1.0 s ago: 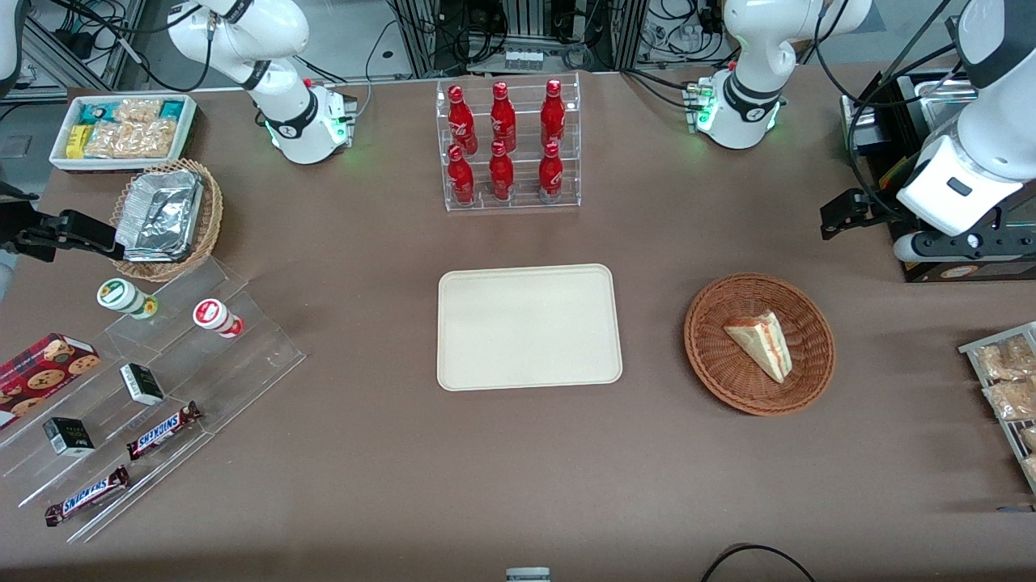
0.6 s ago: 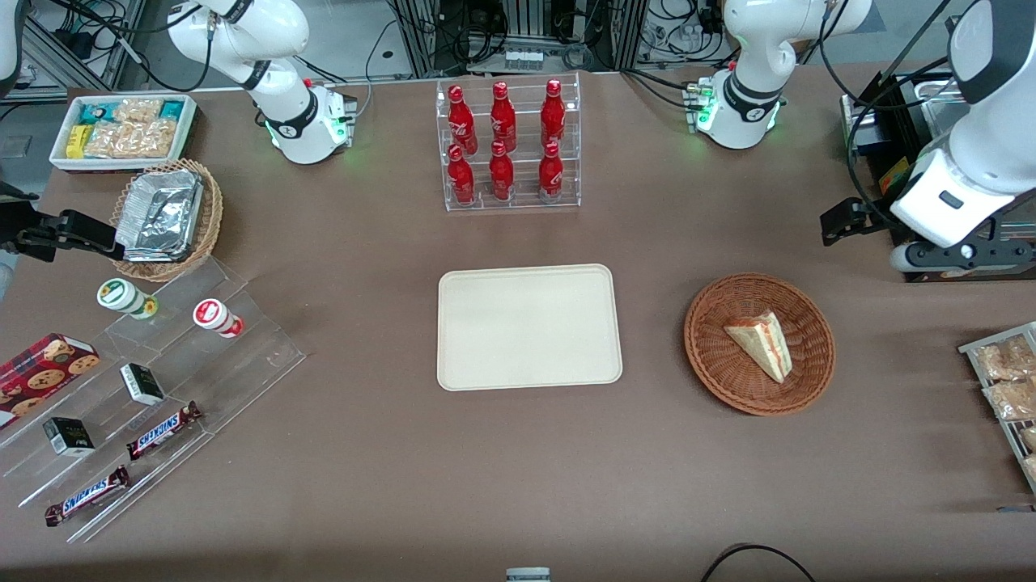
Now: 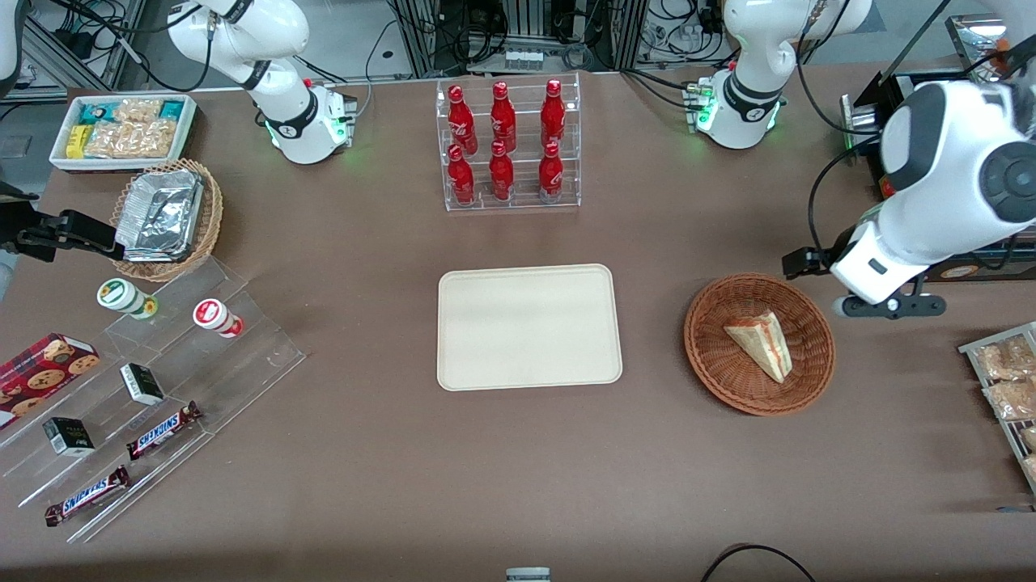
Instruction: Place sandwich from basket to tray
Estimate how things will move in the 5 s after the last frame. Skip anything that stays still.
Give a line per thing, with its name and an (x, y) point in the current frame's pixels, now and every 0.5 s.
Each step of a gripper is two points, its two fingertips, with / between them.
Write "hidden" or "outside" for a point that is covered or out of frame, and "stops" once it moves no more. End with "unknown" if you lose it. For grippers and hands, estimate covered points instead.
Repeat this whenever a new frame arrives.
triangular sandwich: (762, 344) (762, 344) (762, 344) (762, 344) (762, 344) (762, 344) (759, 338) (730, 330) (664, 328) (589, 330) (541, 331)
gripper: (790, 275)/(845, 273) (764, 299)/(813, 296) (759, 323)/(798, 303) (760, 336)/(787, 306) (753, 345)/(778, 314) (751, 343)/(768, 321) (756, 333)/(764, 323) (733, 320)/(739, 315) (660, 311)/(668, 308) (582, 311)/(589, 309) (536, 311)/(543, 310)

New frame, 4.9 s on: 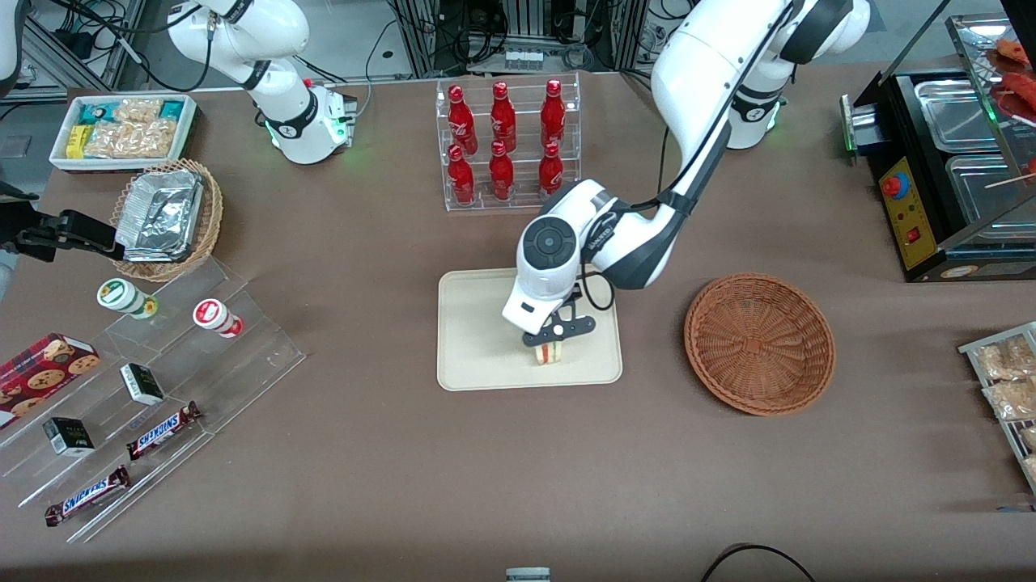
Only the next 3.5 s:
gripper: (542, 311)/(549, 310) (526, 316)/(533, 314) (521, 320)/(531, 316) (500, 326)/(540, 312) (524, 315)/(573, 304) (620, 319)/(673, 308) (756, 306)/(814, 301) (814, 256)/(876, 258)

